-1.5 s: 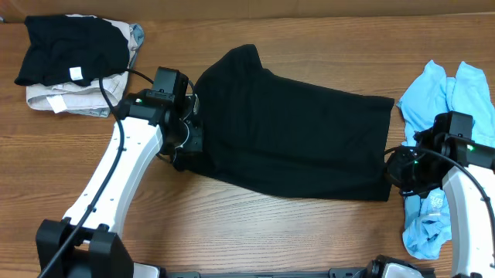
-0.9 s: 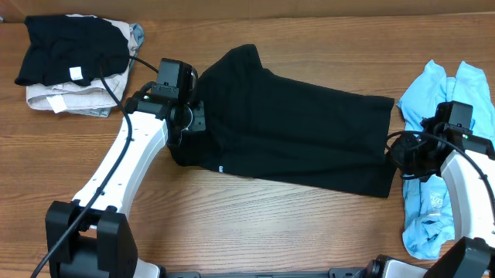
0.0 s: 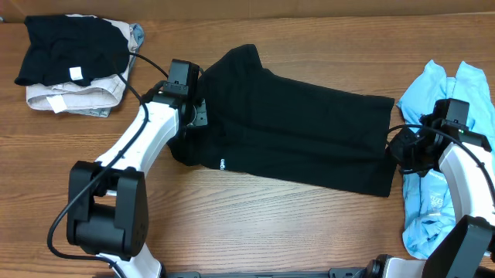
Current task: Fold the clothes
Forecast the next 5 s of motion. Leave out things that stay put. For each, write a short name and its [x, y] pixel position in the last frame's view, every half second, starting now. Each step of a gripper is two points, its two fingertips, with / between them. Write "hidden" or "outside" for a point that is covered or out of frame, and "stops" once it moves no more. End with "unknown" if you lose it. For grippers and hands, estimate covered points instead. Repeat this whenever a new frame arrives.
black T-shirt: [282, 129] [279, 129] [277, 130] [277, 130] [277, 130] [277, 130] [277, 130] [277, 130] [276, 128] [273, 121] [272, 116]
robot's left gripper: [189, 115]/[194, 114] [174, 117]/[207, 113] [171, 62]/[212, 64] [204, 35]/[239, 38] [213, 36]/[244, 39] [217, 35]/[244, 38] [225, 41]/[251, 44] [234, 47]/[243, 48] [235, 55]/[235, 55] [225, 16]/[225, 16] [219, 21]/[219, 21]
robot's right gripper: [391, 153]/[391, 153] [381, 142]/[404, 161] [386, 102]/[412, 122] [371, 85]/[404, 99] [376, 93]/[411, 107] [380, 92]/[415, 106] [380, 92]/[415, 106] [381, 92]/[415, 106] [386, 83]/[417, 95] [375, 66]/[405, 75] [359, 83]/[382, 90]

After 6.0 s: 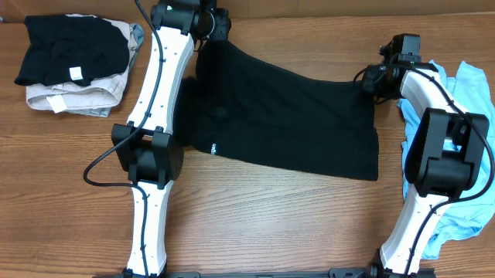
black T-shirt: [272, 116] [273, 117] [273, 124] [272, 128] [271, 131] [269, 132] [268, 132] [268, 131] [273, 133] [290, 130] [278, 128]
robot's left gripper: [218, 25]/[218, 25] [212, 37]/[212, 37] [203, 60]/[203, 60] [196, 87]/[196, 87] [196, 113]/[196, 113] [185, 121]/[209, 125] [170, 101]/[207, 106] [127, 42]/[176, 41] [124, 44]/[172, 42] [113, 44]/[161, 38] [118, 45]/[165, 40]
robot's right gripper: [367, 86]/[369, 87] [377, 94]/[377, 94] [384, 103]/[384, 103] [380, 118]/[380, 118] [379, 124]/[379, 124] [370, 130]/[386, 138] [369, 125]/[385, 132] [359, 138]/[382, 148] [372, 149]/[372, 149] [396, 126]/[396, 127] [334, 119]/[334, 119]

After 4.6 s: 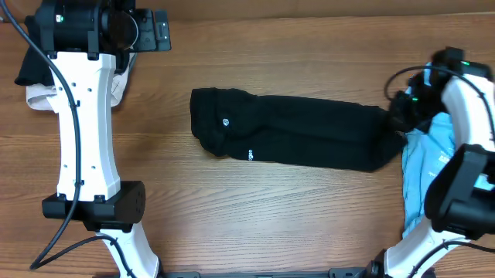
black T-shirt: [294, 129] [274, 128] [271, 128] stops
robot's left gripper: [113, 44]/[161, 38] [120, 47]/[167, 42] [123, 50]/[169, 46] [124, 51]/[170, 47] [124, 50]/[170, 45] [124, 49]/[170, 44] [124, 48]/[170, 43] [124, 45]/[170, 40] [125, 44]/[170, 39] [124, 40]/[170, 35] [124, 40]/[170, 35]
robot's right gripper: [382, 125]/[382, 126] [327, 117]/[327, 117] [311, 113]/[311, 113] [298, 120]/[316, 123] [309, 123]/[313, 124] [312, 116]/[313, 116] [317, 119]/[318, 119] [297, 132]/[298, 132] [285, 146]/[286, 146] [318, 95]/[320, 96] [312, 105]/[313, 105]

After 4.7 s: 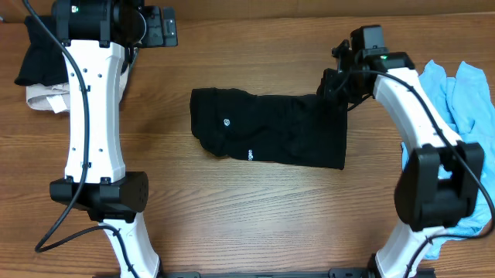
robot's left gripper: [124, 40]/[170, 35] [124, 40]/[170, 35] [124, 41]/[170, 36] [152, 64]/[192, 65] [187, 94]/[214, 101] [198, 101]/[221, 106] [209, 101]/[232, 106] [220, 106]/[223, 106] [195, 100]/[222, 105] [168, 108]/[198, 109] [193, 109]/[218, 112]
robot's right gripper: [319, 95]/[320, 95] [304, 106]/[304, 106] [280, 111]/[284, 112] [306, 70]/[340, 76] [324, 82]/[359, 89] [325, 81]/[360, 87] [325, 80]/[359, 86] [326, 85]/[356, 90] stops

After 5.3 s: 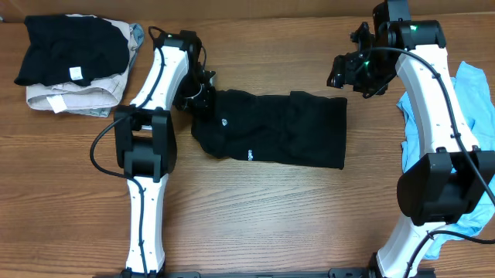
black T-shirt: [268, 127] [258, 120] [250, 114] [255, 115] [272, 120] [282, 122] [282, 125] [282, 125] [282, 125] [282, 125] [287, 127]
robot's left gripper: [205, 115]/[206, 115] [195, 100]/[195, 100] [199, 86]/[199, 86] [213, 85]/[213, 85] [266, 93]/[266, 93] [287, 94]/[313, 98] [242, 76]/[279, 75] [196, 74]/[232, 68] [191, 75]/[227, 70] stops
robot's right gripper: [330, 85]/[352, 89] [326, 115]/[326, 115] [311, 135]/[311, 135] [306, 129]/[306, 129] [306, 130]/[306, 130] [306, 130]/[306, 130] [324, 118]/[325, 120] [300, 129]/[316, 137] [301, 138]/[319, 145] [319, 137]/[333, 146] [317, 152]/[317, 152]

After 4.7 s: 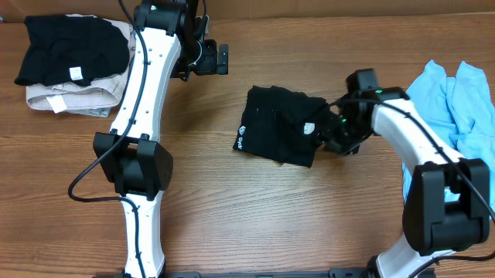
black T-shirt: [282, 125] [291, 129] [292, 130] [292, 130] [292, 130] [288, 126] [246, 108] [220, 97] stops
robot's left gripper: [191, 75]/[227, 71] [192, 76]/[228, 72] [192, 76]/[228, 72] [236, 86]/[272, 89] [285, 135]/[310, 157] [257, 131]/[280, 155] [200, 114]/[230, 127] [208, 71]/[241, 84] [259, 94]/[290, 111] [236, 97]/[268, 110] [250, 109]/[252, 110]
robot's right gripper: [311, 143]/[323, 149] [330, 160]/[330, 160] [326, 165]/[348, 176] [369, 94]/[400, 117] [390, 98]/[418, 123] [388, 100]/[417, 124] stops

